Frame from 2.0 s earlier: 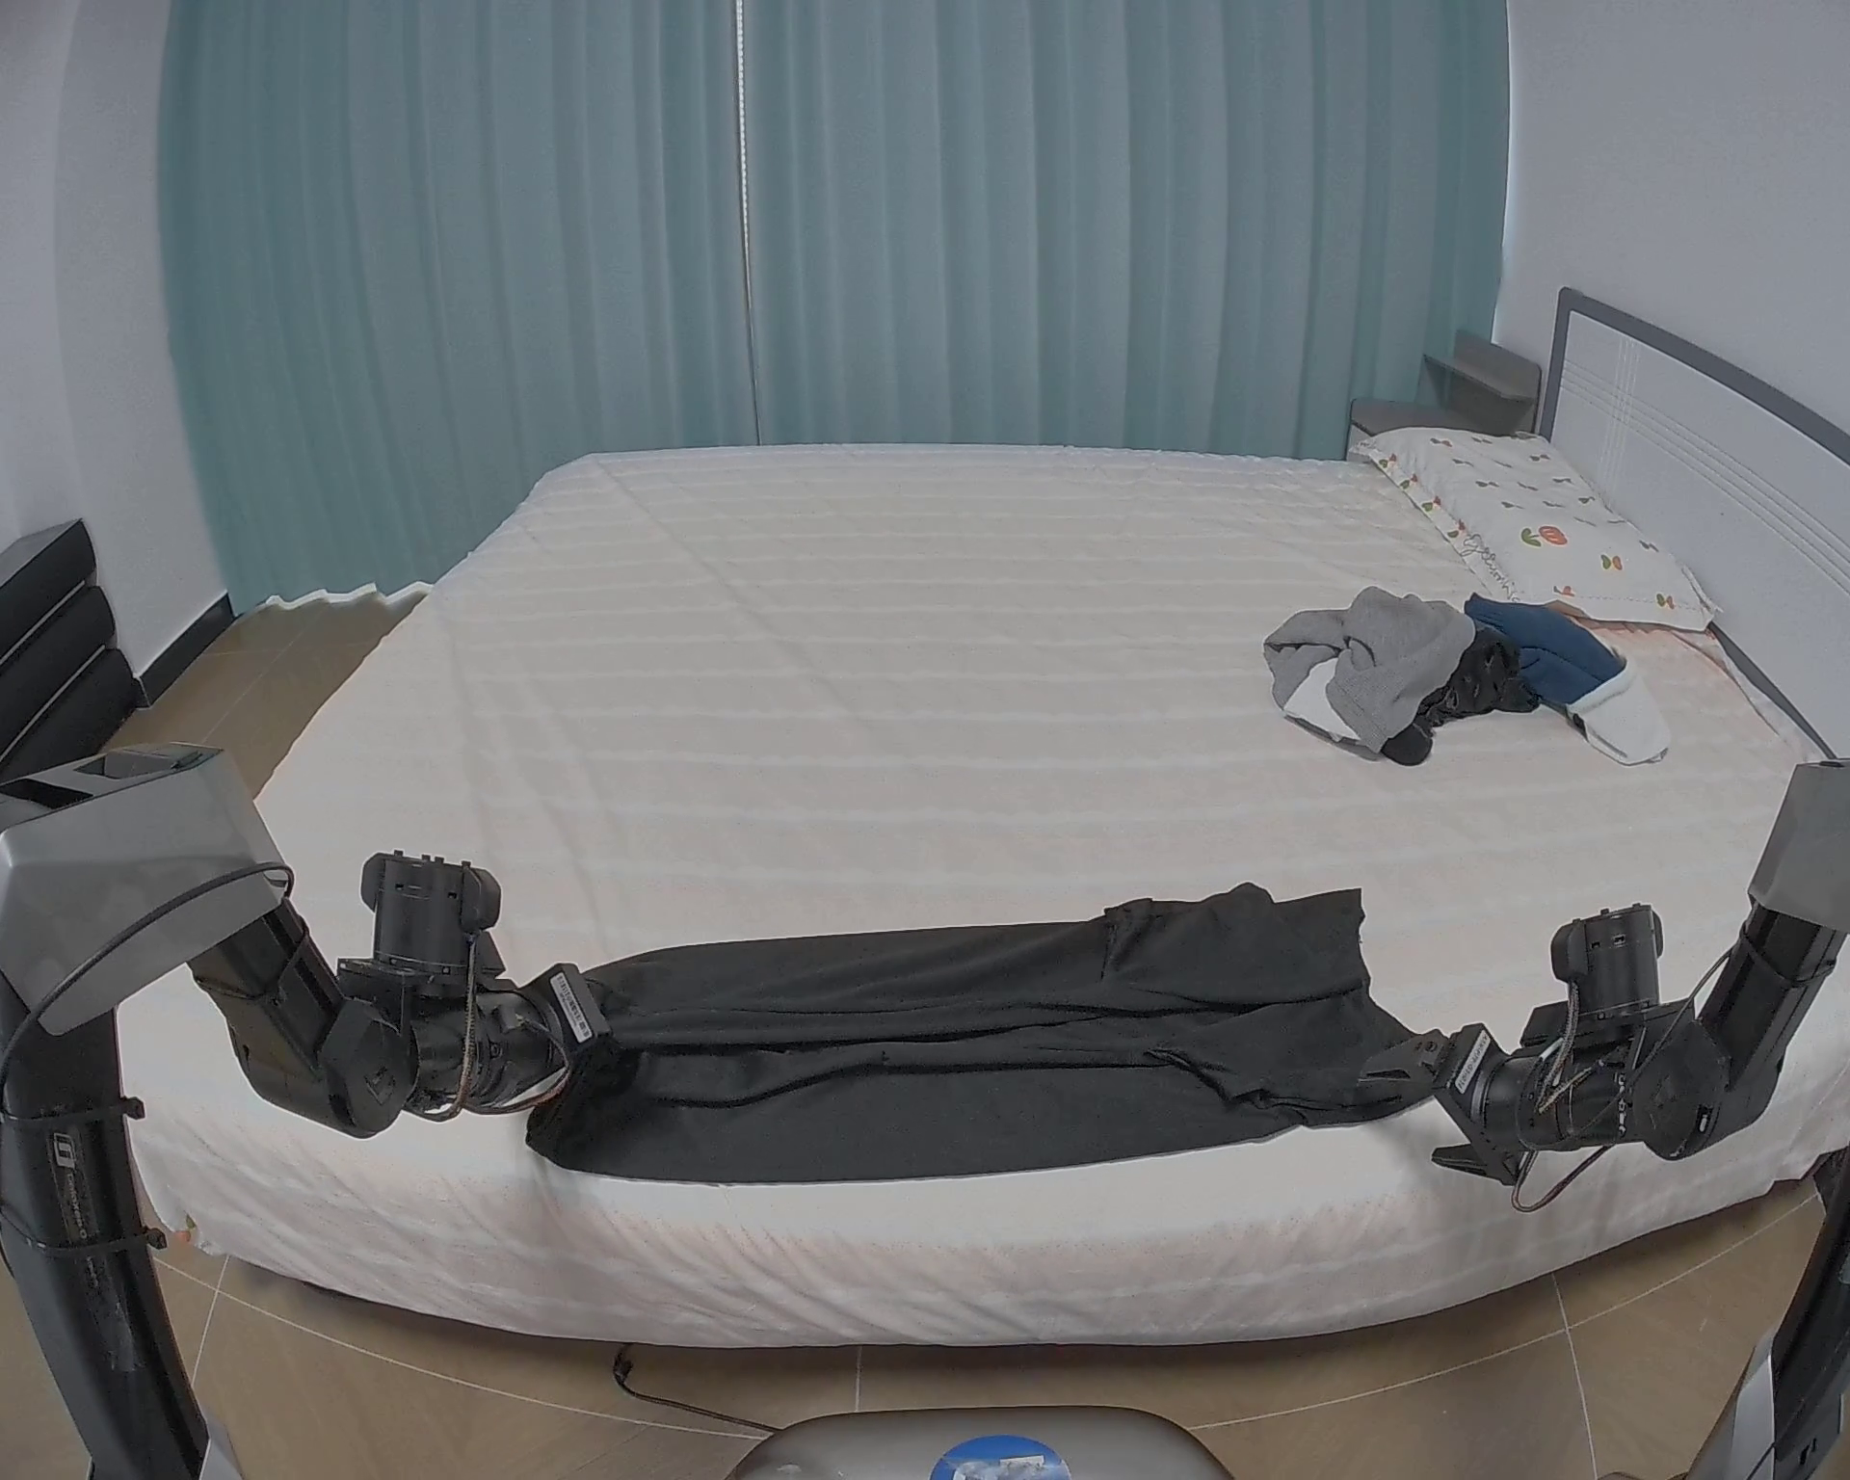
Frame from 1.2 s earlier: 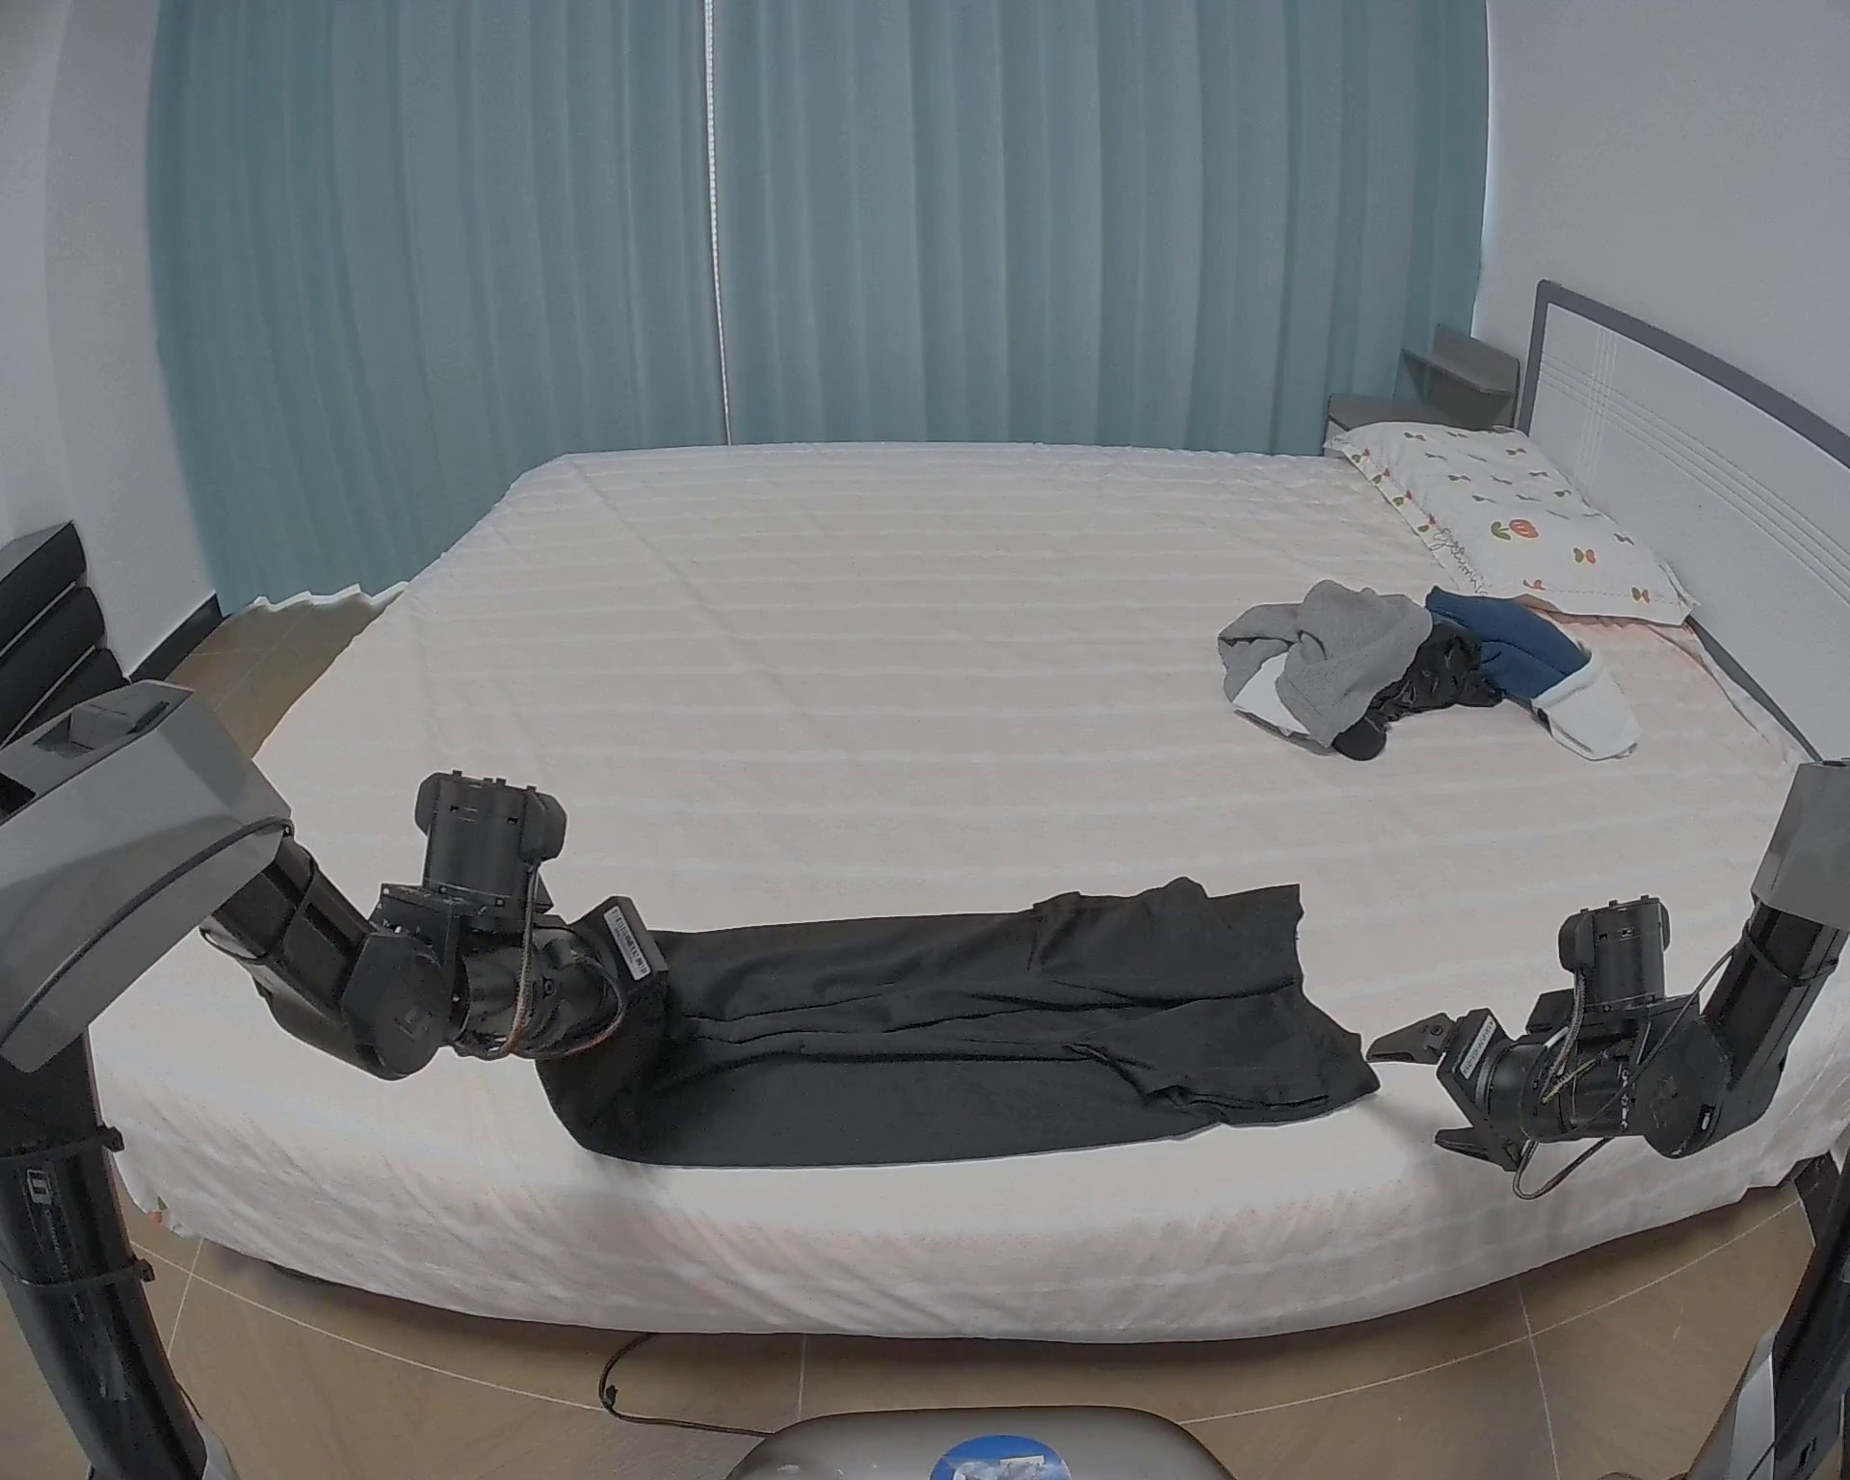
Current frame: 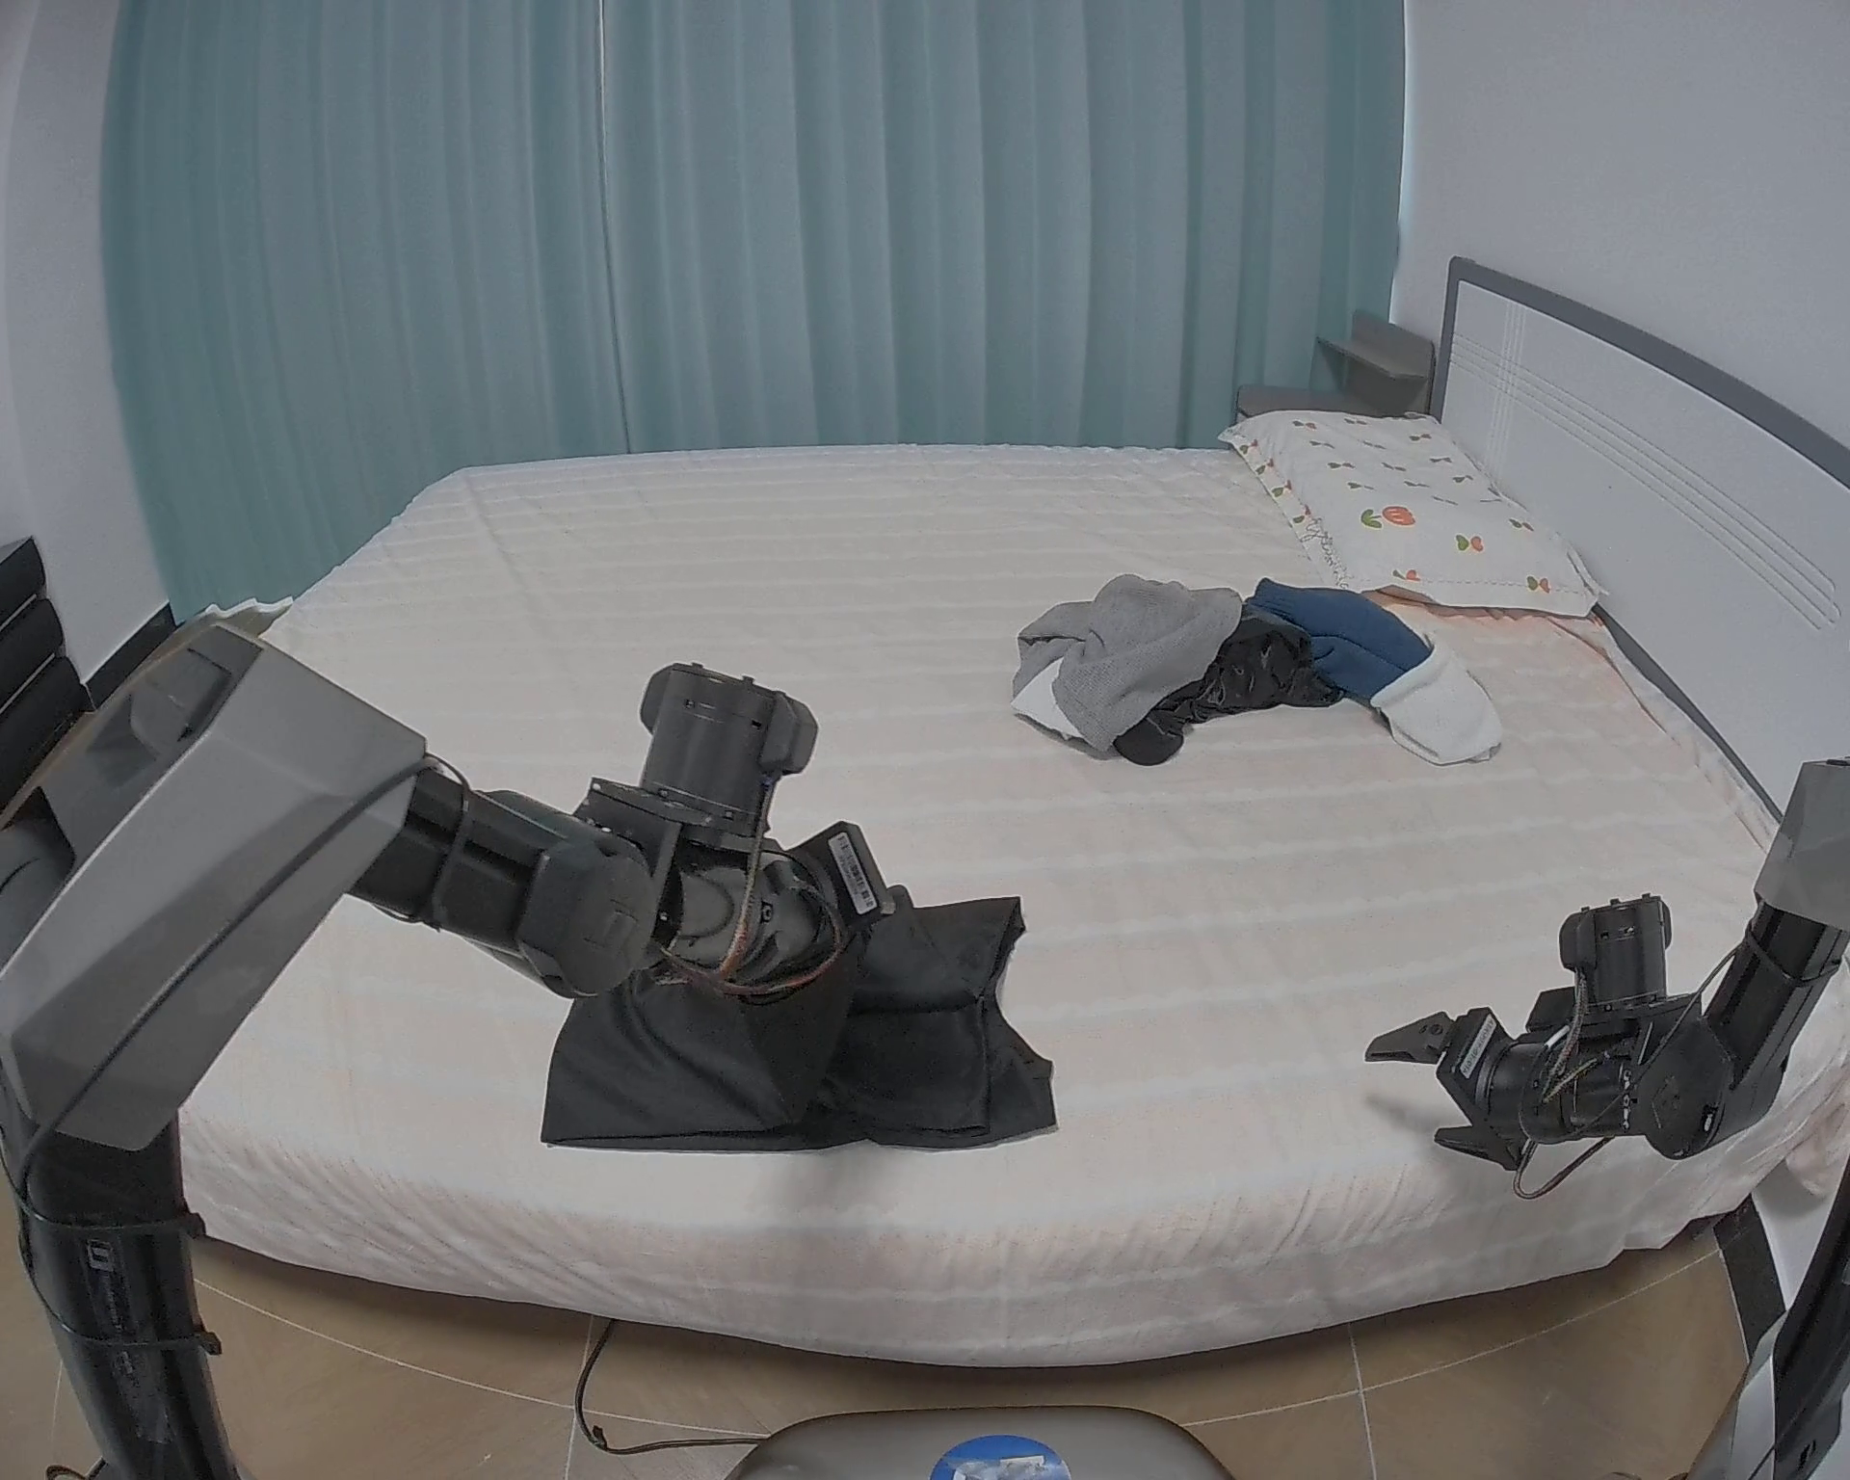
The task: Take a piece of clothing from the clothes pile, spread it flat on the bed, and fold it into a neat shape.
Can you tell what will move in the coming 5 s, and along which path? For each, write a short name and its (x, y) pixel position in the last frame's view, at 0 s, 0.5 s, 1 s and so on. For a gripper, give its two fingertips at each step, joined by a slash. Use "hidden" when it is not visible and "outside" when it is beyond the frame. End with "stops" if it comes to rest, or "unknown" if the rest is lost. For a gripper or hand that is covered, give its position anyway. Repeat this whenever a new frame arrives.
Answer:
black trousers: (801, 1032) (779, 1040) (778, 1044) (780, 1041) (861, 1043) (954, 1047) (1044, 1052) (1100, 1055) (1103, 1055) (1104, 1055) (1108, 1088)
robot's left gripper: (855, 919)/(864, 914) (840, 975)/(929, 924) (781, 947)/(904, 869) (662, 995)/(748, 885) (615, 1011)/(680, 893) (607, 1044)/(667, 927) (611, 1058)/(673, 944) stops
robot's right gripper: (1374, 1040)/(1440, 1122) (1370, 1048)/(1437, 1129) (1369, 1051)/(1435, 1132) (1361, 1045)/(1429, 1125) (1263, 1003)/(1354, 1075) (1101, 1010)/(1231, 1057) (1145, 1026)/(1274, 1060) (1237, 1081)/(1365, 1109) (1327, 1098)/(1448, 1126) (1321, 1014)/(1429, 1070) (1169, 961)/(1274, 1035)

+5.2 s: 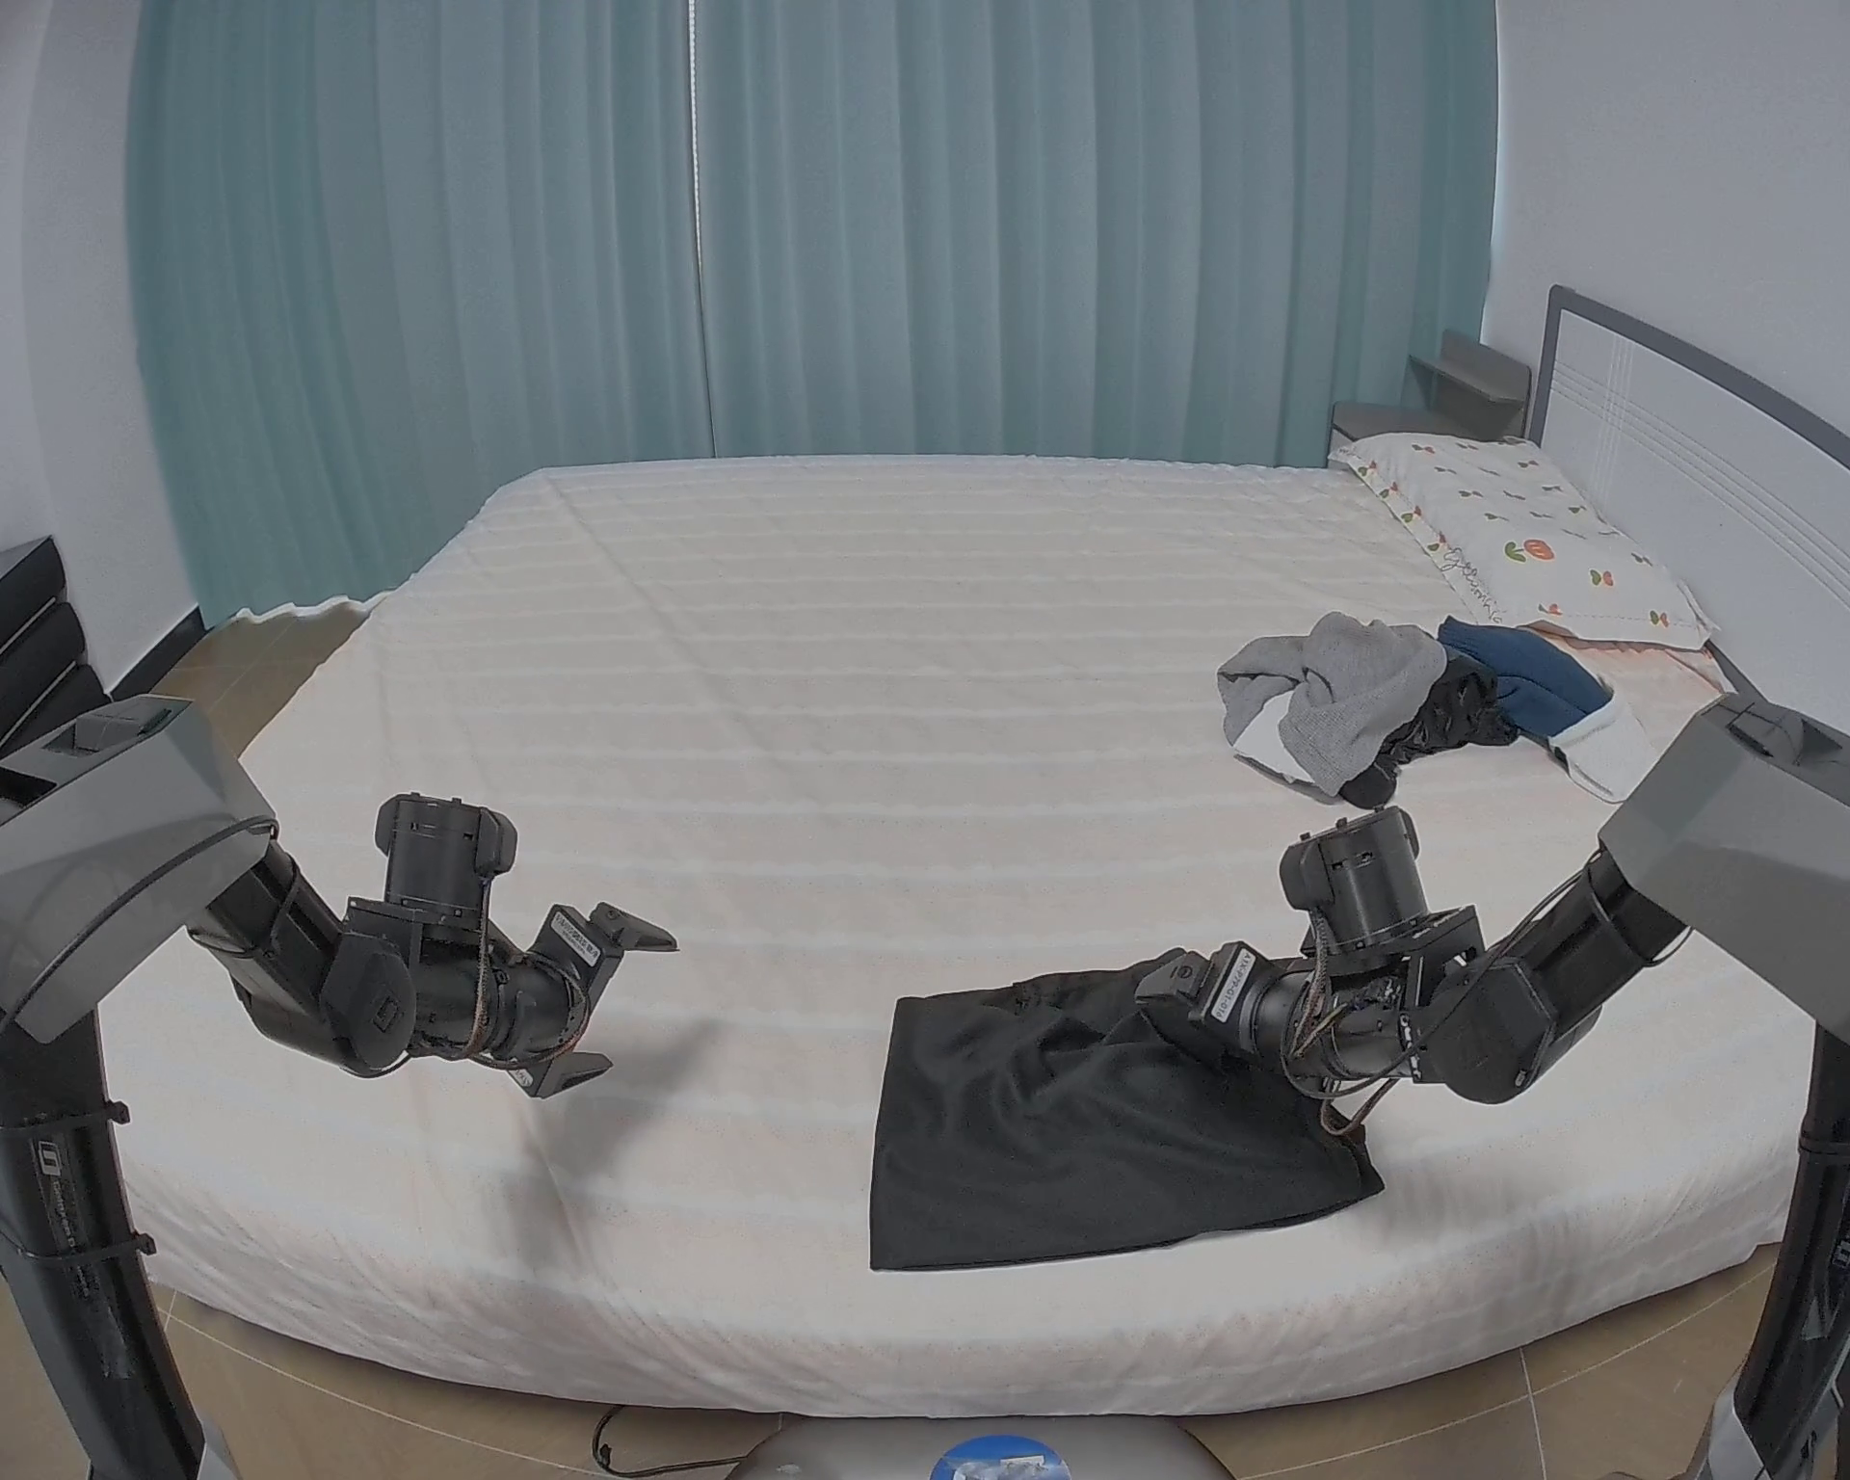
black trousers: (1110, 1110) (1113, 1119) (1113, 1119) (1099, 1121) (1052, 1128) (1012, 1133) stops
robot's left gripper: (610, 1061)/(672, 948) (610, 1059)/(672, 946) (610, 1060)/(674, 947) (675, 1073)/(744, 957) (709, 1056)/(791, 950) (748, 1053)/(841, 958) (749, 1058)/(841, 963) (755, 1059)/(850, 967) (788, 1056)/(866, 987) (781, 1023)/(787, 1018) (752, 1019)/(757, 1014)
robot's right gripper: (1150, 981)/(1255, 1051) (1185, 914)/(1272, 996) (1260, 914)/(1336, 999) (1252, 911)/(1326, 993) (1215, 913)/(1296, 987) (1108, 932)/(1205, 988) (1129, 954)/(1187, 988) (1216, 997)/(1221, 1000) (1222, 993)/(1227, 996) (1219, 965)/(1223, 968) (1228, 965)/(1232, 968)

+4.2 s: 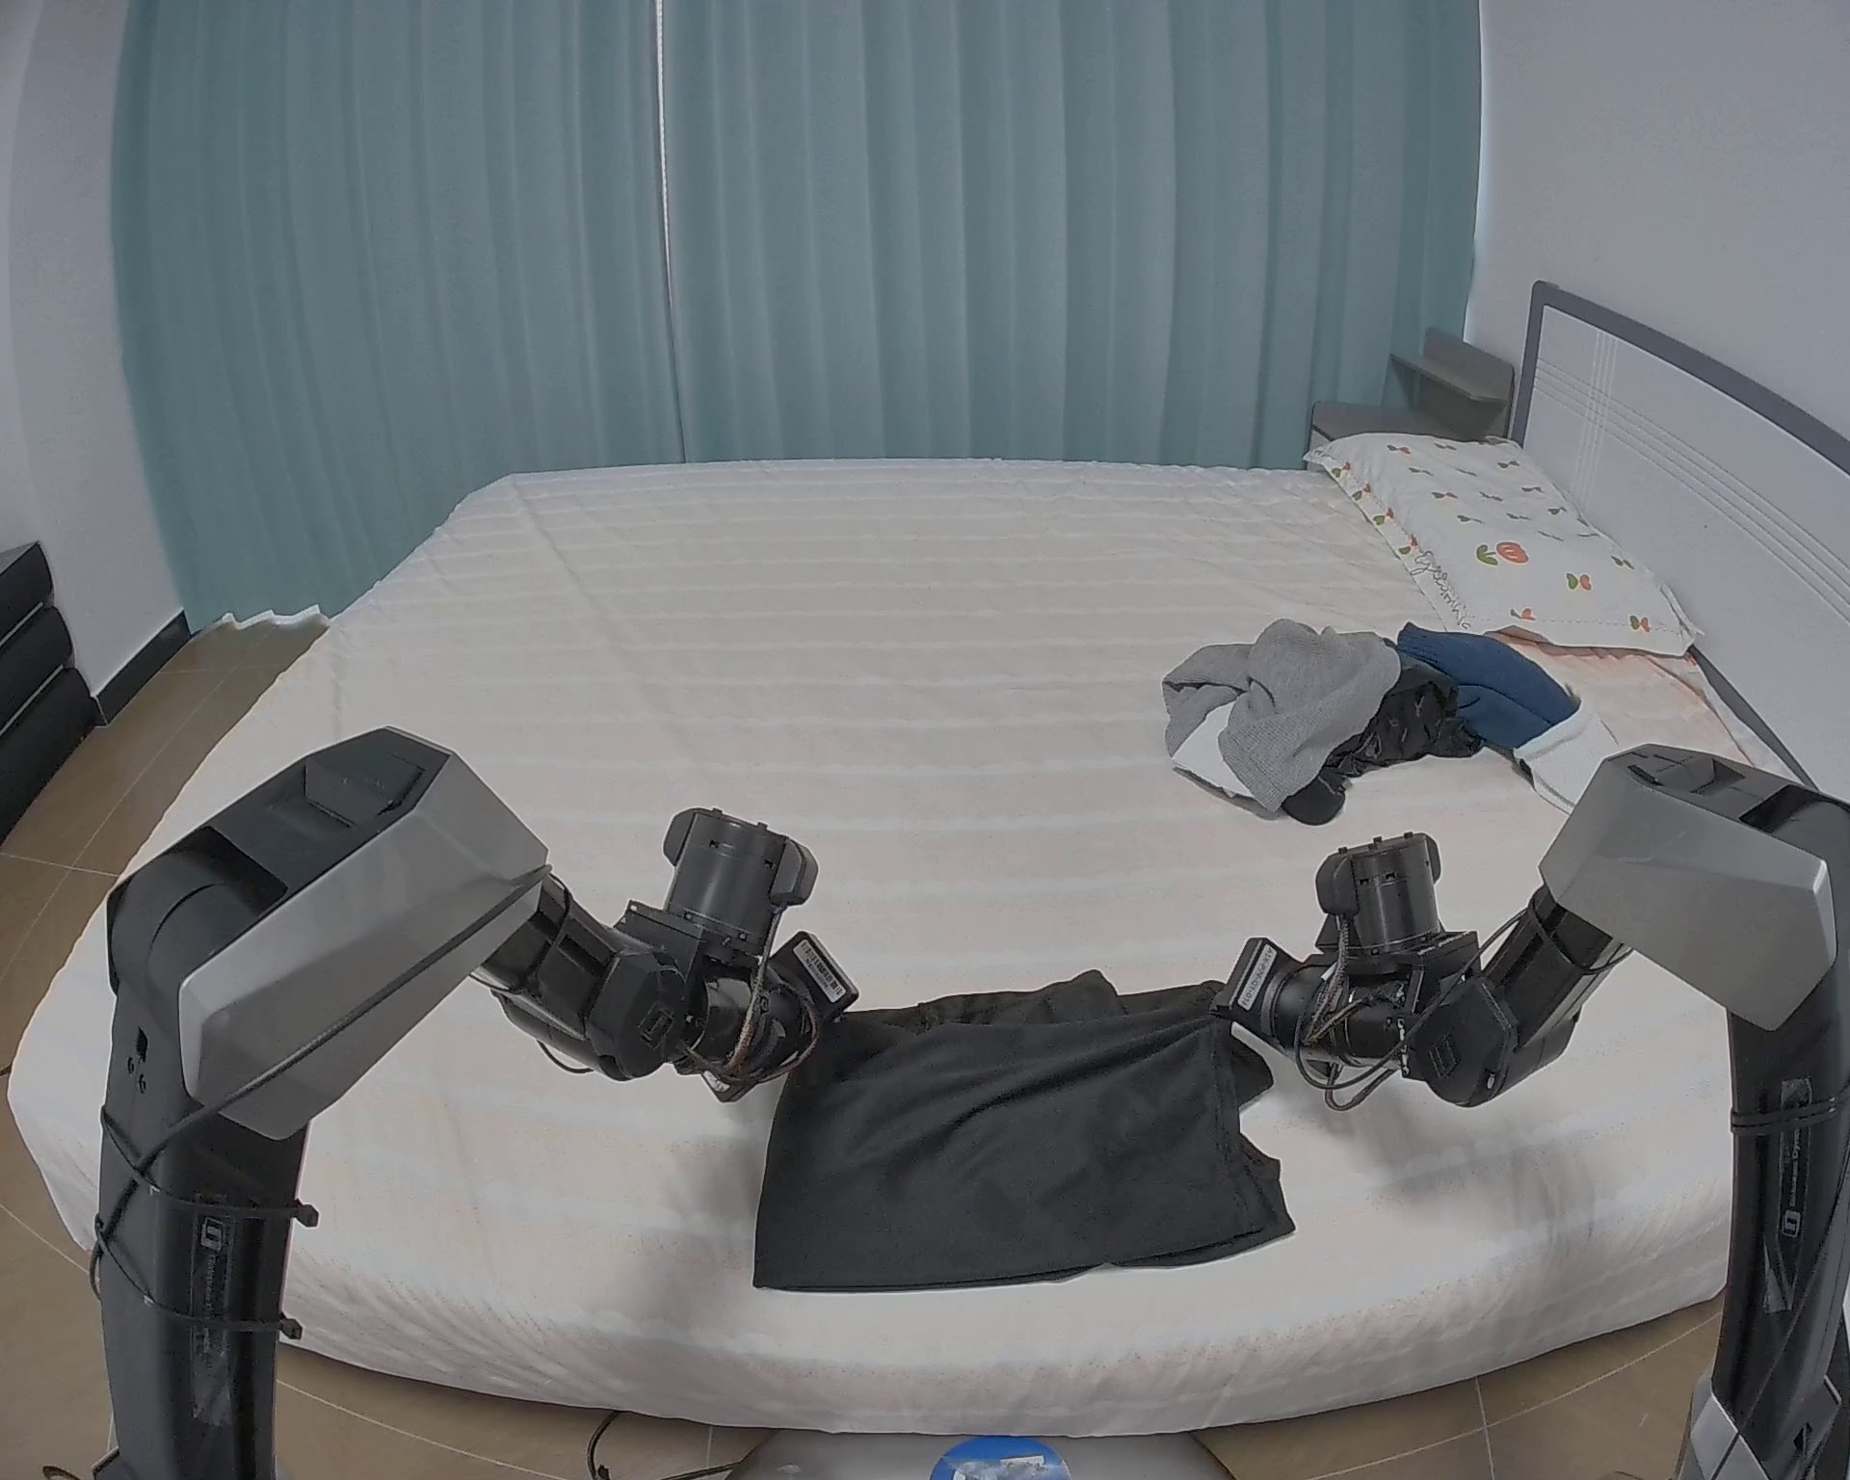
robot's left gripper: (803, 1026)/(814, 1016) (763, 1024)/(769, 1019) (751, 1011)/(757, 1007) (759, 1015)/(764, 1010) (761, 1030)/(766, 1026) (763, 1037)/(768, 1032) (760, 1031)/(765, 1026) (761, 1032)/(766, 1027) (762, 1029)/(767, 1024) (766, 1024)/(771, 1019) (773, 1010)/(778, 1005)
robot's right gripper: (1221, 990)/(1226, 994) (1217, 972)/(1222, 975) (1223, 961)/(1228, 965) (1200, 963)/(1232, 989) (1216, 1019)/(1301, 1085) (1191, 1106)/(1285, 1152) (1194, 1140)/(1255, 1164) (1252, 1184)/(1257, 1185) (1268, 1204)/(1279, 1205) (1221, 1106)/(1322, 1126) (1182, 963)/(1269, 1015)

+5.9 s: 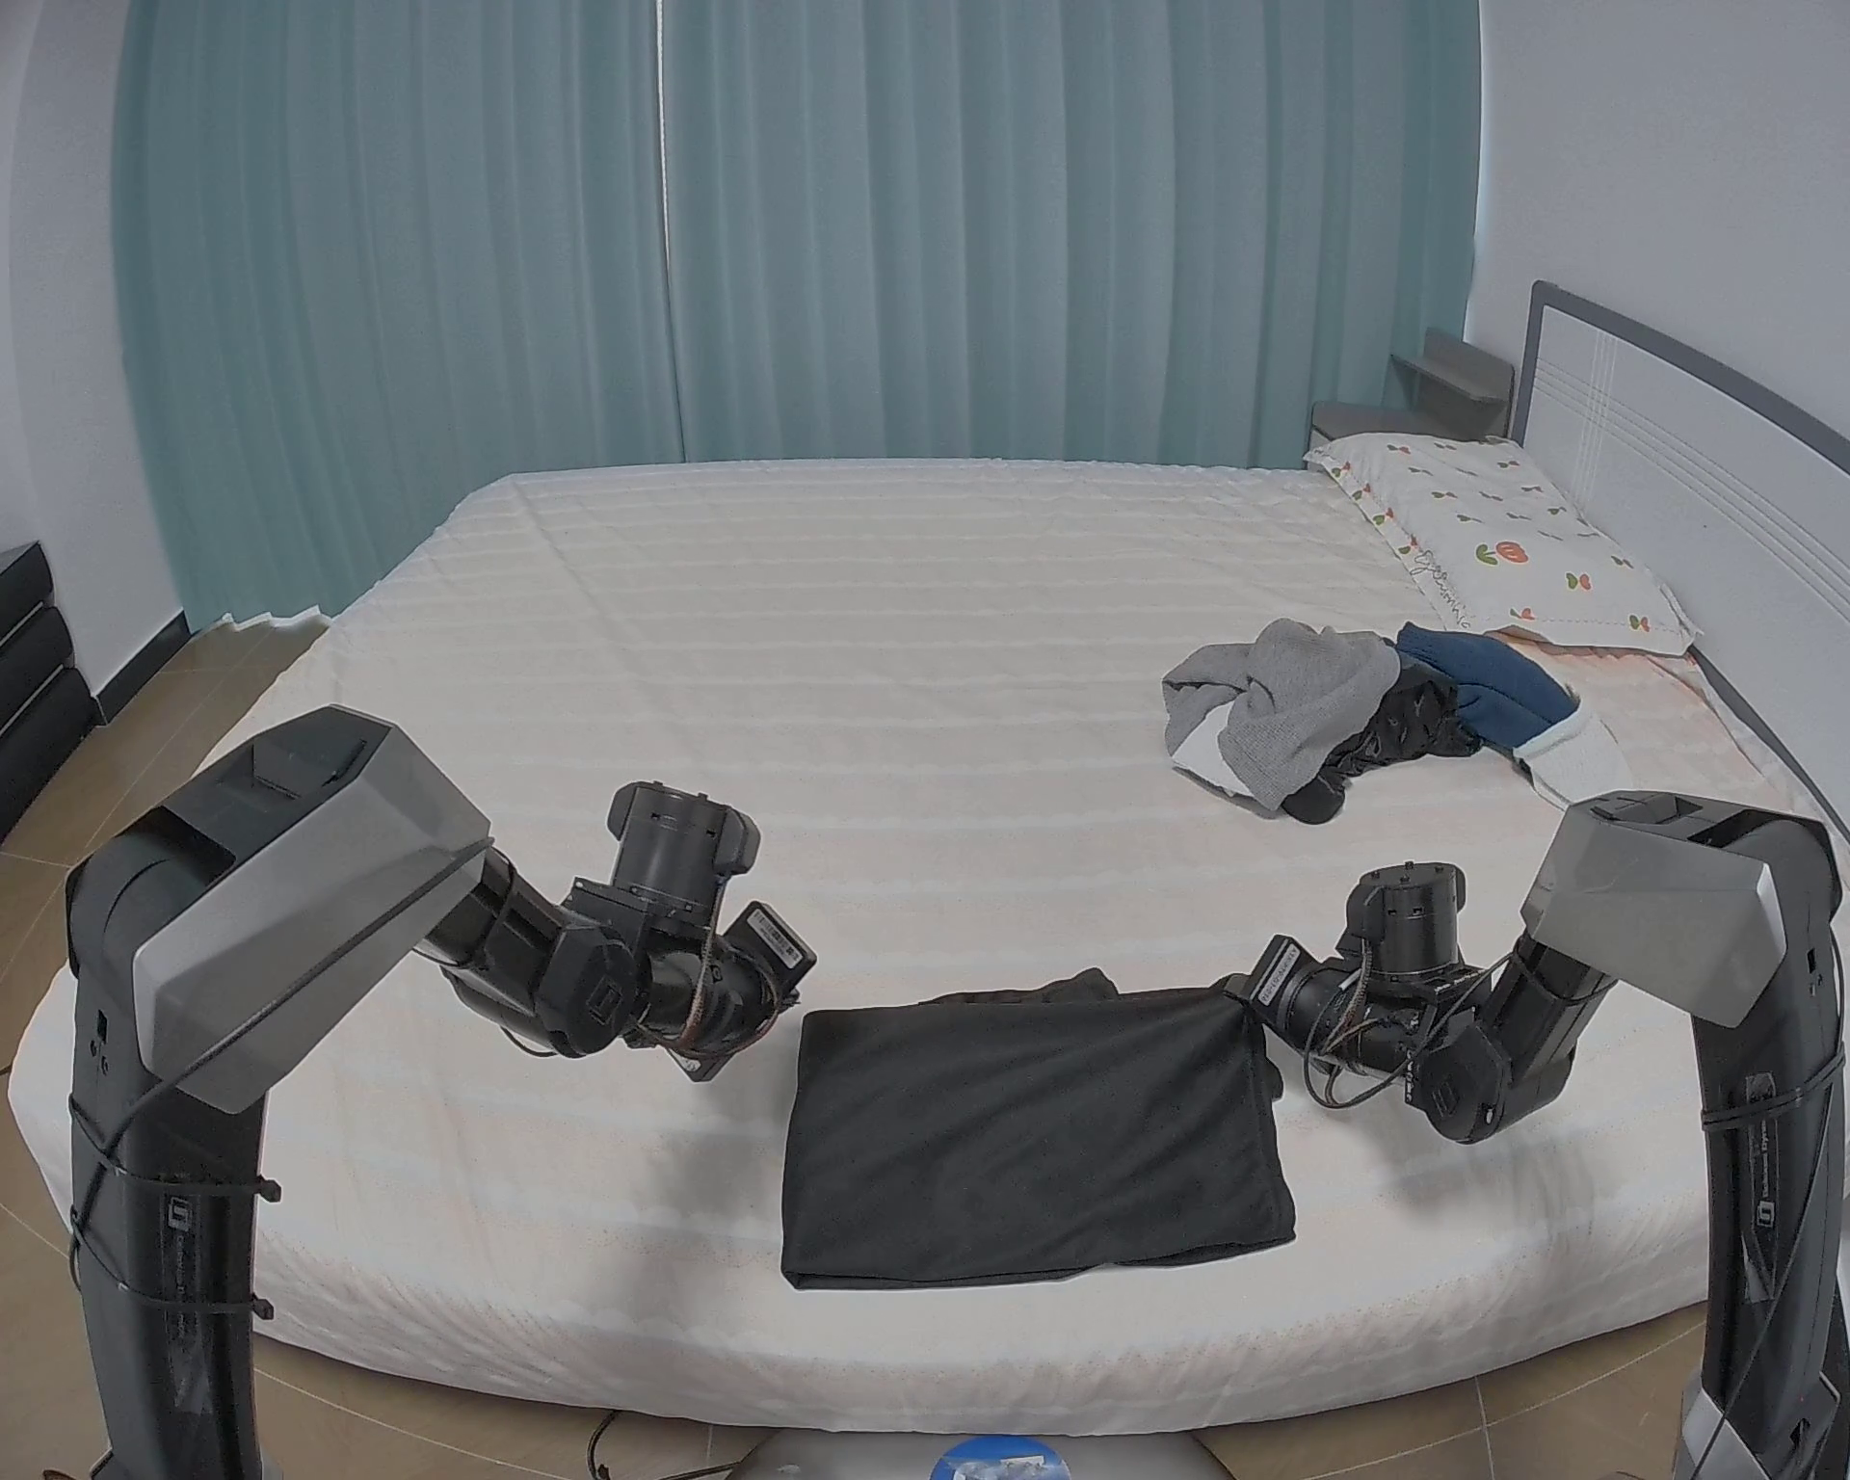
black trousers: (1035, 1133) (1035, 1133) (1035, 1133) (1032, 1132) (1029, 1130) (1029, 1130) (1030, 1128) (1031, 1118) (1029, 1089) stops
robot's left gripper: (794, 1004)/(799, 999) (773, 1037)/(863, 943) (801, 1049)/(881, 982) (799, 1022)/(805, 1017) (792, 1021)/(798, 1016) (783, 1028)/(804, 1011) (741, 1054)/(832, 967) (741, 1076)/(833, 990) (768, 1081)/(869, 1006) (811, 1069)/(858, 1038) (810, 1049)/(816, 1045)
robot's right gripper: (1236, 974)/(1241, 977) (1198, 940)/(1272, 1006) (1199, 941)/(1273, 1008) (1213, 954)/(1259, 997) (1238, 965)/(1241, 969) (1237, 970)/(1241, 974) (1230, 932)/(1294, 1012) (1273, 923)/(1319, 1017) (1267, 930)/(1315, 1023) stops

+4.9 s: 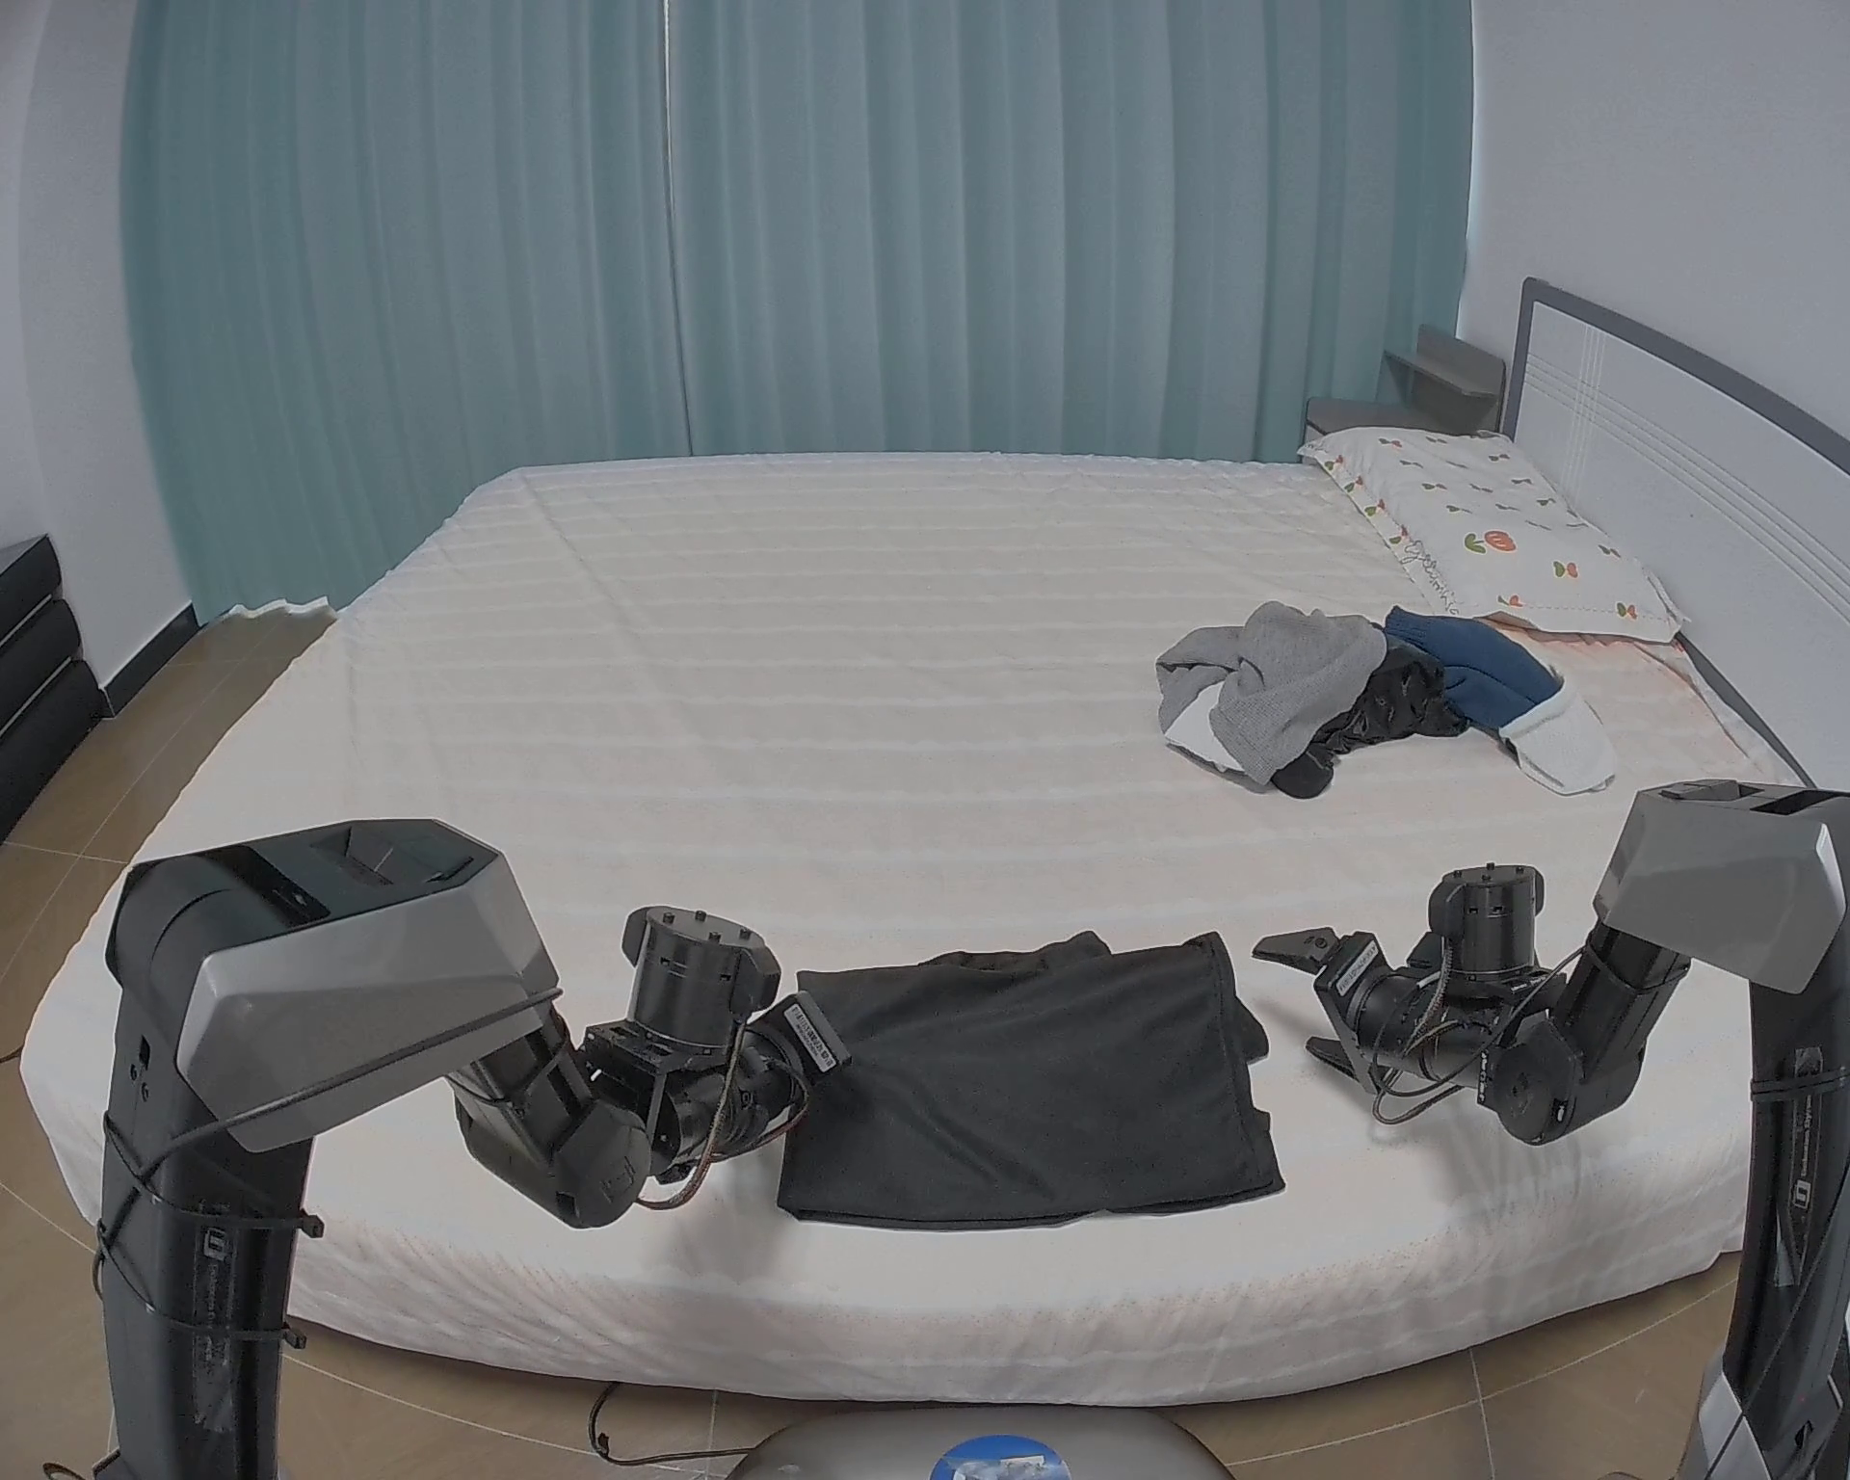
robot's left gripper: (812, 1047)/(818, 1042) (805, 1047)/(811, 1042) (788, 1047)/(795, 1043) (768, 1051)/(774, 1047) (763, 1059)/(769, 1055) (782, 1077)/(791, 1071) (759, 1083)/(864, 1012) (805, 1005)/(843, 976) (777, 978)/(783, 973) (733, 940)/(738, 935) (588, 743)/(594, 737)
robot's right gripper: (1264, 938)/(1313, 1030) (1263, 938)/(1313, 1030) (1259, 941)/(1309, 1032) (1246, 949)/(1296, 1039) (1246, 949)/(1297, 1040) (1245, 949)/(1296, 1040) (1245, 949)/(1296, 1040) (1245, 949)/(1296, 1040) (1245, 947)/(1295, 1038) (1271, 906)/(1325, 997) (1458, 756)/(1532, 837)

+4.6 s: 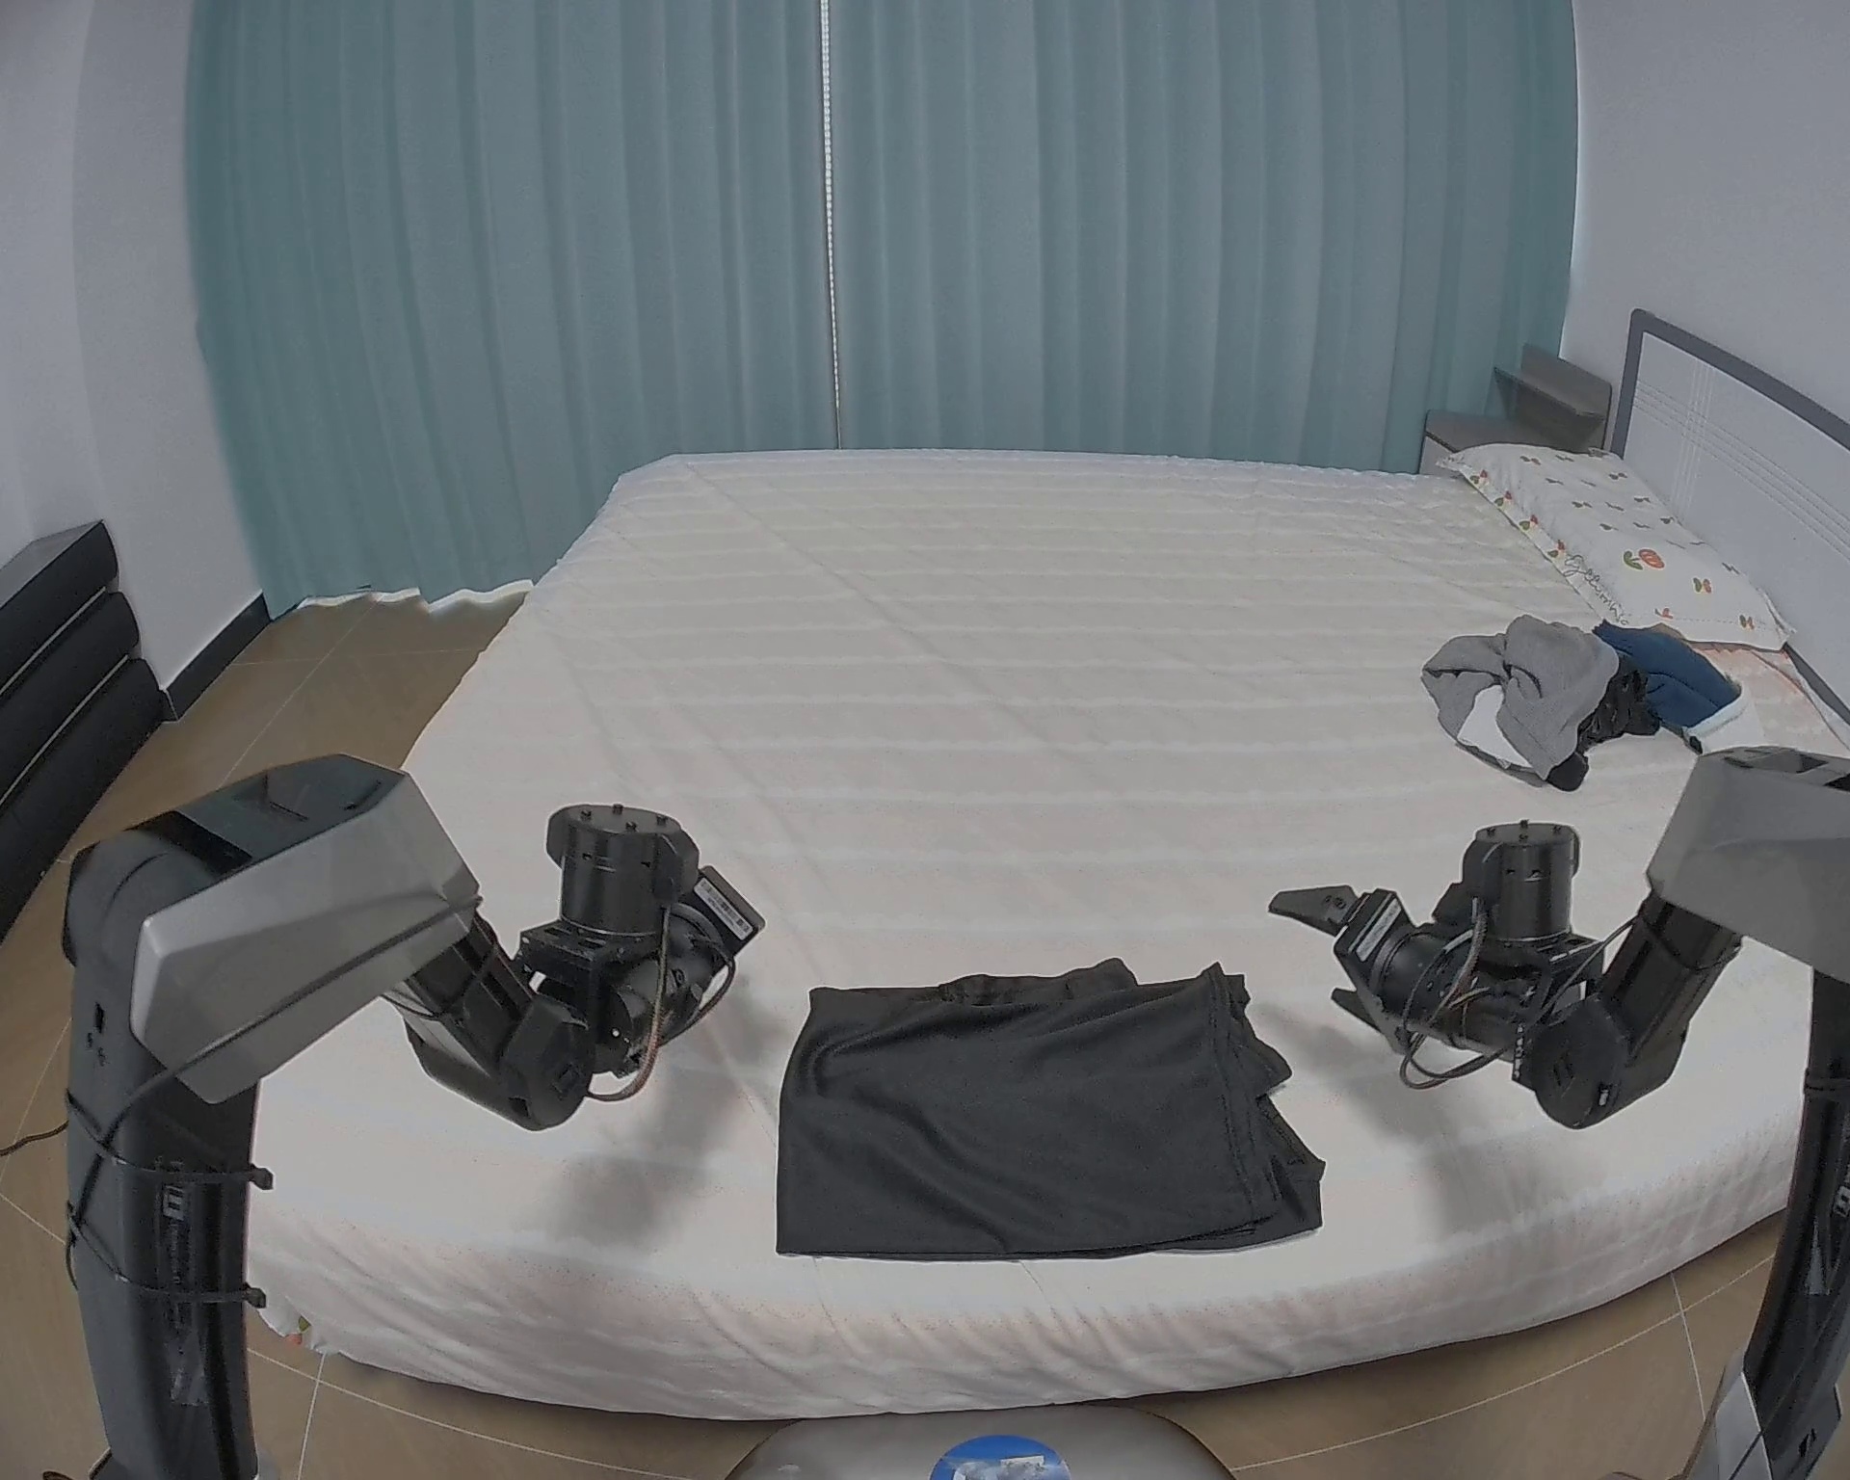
robot's left gripper: (711, 910)/(716, 905) (541, 713)/(547, 707) (209, 709)/(215, 702) (18, 997)/(22, 994) outside outside outside (81, 1222)/(88, 1225) (122, 1244)/(129, 1248) (154, 1273)/(161, 1277) (144, 1264)/(151, 1268)
robot's right gripper: (1293, 876)/(1352, 966) (1509, 748)/(1584, 825) (1707, 958)/(1766, 967) (1729, 1270)/(1806, 1167) (1770, 1254)/(1848, 1150) (1824, 1236)/outside (1817, 1156)/outside (1755, 1210)/outside (1741, 1226)/(1846, 1159) (1736, 1239)/(1838, 1170) (1733, 1248)/(1833, 1177)

